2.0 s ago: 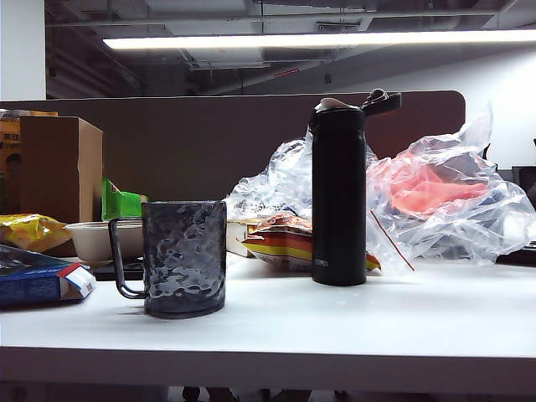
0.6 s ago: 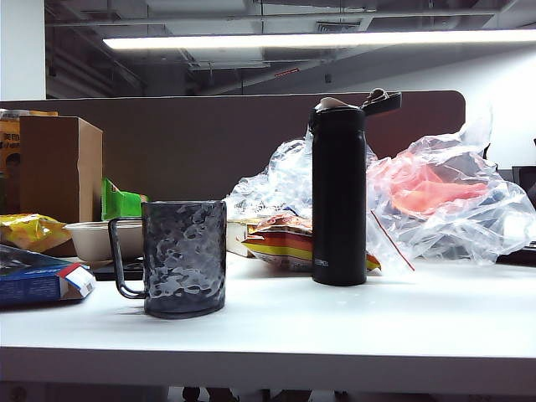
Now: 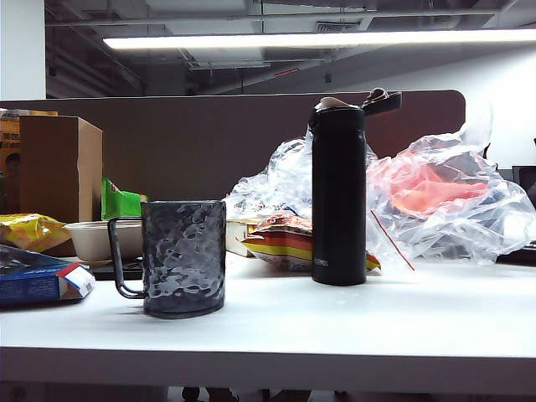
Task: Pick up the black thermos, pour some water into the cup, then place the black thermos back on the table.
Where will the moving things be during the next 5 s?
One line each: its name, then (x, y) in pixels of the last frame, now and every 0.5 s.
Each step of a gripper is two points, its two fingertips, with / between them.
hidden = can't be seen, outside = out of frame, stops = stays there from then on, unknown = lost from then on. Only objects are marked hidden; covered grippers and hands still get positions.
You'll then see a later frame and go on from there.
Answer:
black thermos: (339, 192) (339, 192) (337, 192) (336, 192) (336, 192) (336, 192) (328, 183) (294, 146) (281, 148) (278, 149) (267, 133)
clear zip bag with red seal: (381, 245) (381, 245) (381, 245) (381, 245) (381, 245) (391, 251) (395, 256) stops
robot's left gripper: outside (167, 43)/(218, 6) (164, 55)/(215, 27) (160, 66)/(212, 41) (158, 75)/(210, 51) (155, 86)/(207, 63) (151, 90)/(204, 69) (112, 164)/(165, 149) (117, 166)/(166, 149) (109, 165)/(157, 158) (109, 165)/(156, 158)
robot's right gripper: outside (356, 98)/(410, 104) (332, 149)/(383, 153) (321, 182)/(372, 188) (310, 195)/(360, 201) (309, 194)/(353, 201) (305, 193)/(339, 197) (290, 164)/(314, 140) (275, 181)/(281, 140) (274, 177)/(280, 135) (264, 150)/(264, 103)

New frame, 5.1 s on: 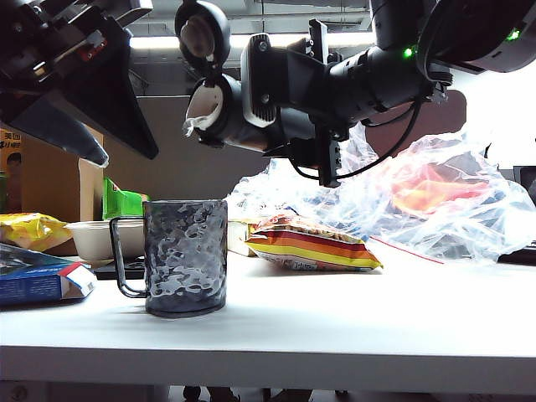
black thermos: (264, 129) (260, 132) (263, 134) (268, 134) (267, 135) (268, 135) (270, 137) (267, 138) (266, 131) (292, 136) (341, 161)
robot's right gripper: (262, 149)/(261, 102) (259, 149)/(252, 99) (261, 152)/(253, 103) (268, 152)/(260, 103) (268, 152)/(259, 103) (269, 152)/(260, 103) (271, 153)/(262, 105) (269, 156)/(260, 108) (264, 153)/(264, 107) (247, 142)/(273, 119) (312, 164)/(351, 167)

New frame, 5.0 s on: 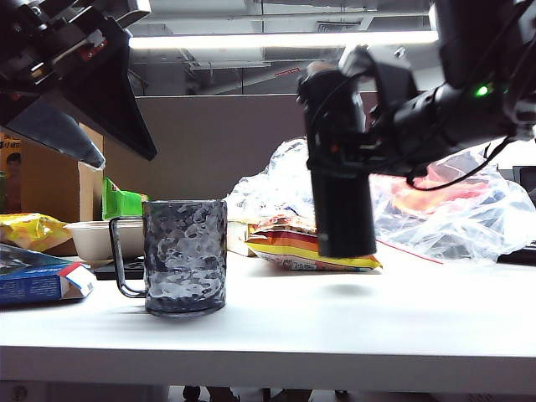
black thermos: (338, 161) (402, 163) (403, 168) (400, 182) (396, 194) stops
robot's left gripper: (106, 168)/(155, 160) (106, 168)/(155, 160) (106, 168)/(155, 160) (106, 168)/(155, 160) (106, 168)/(155, 160) outside outside (26, 112)/(27, 110) (35, 183)/(37, 182) (32, 192)/(34, 191) (7, 170)/(9, 168)
robot's right gripper: (310, 168)/(348, 170) (373, 173)/(418, 175) (373, 162)/(419, 163) (371, 192)/(416, 192) (359, 194)/(422, 196) (443, 95)/(444, 96) outside outside outside outside outside

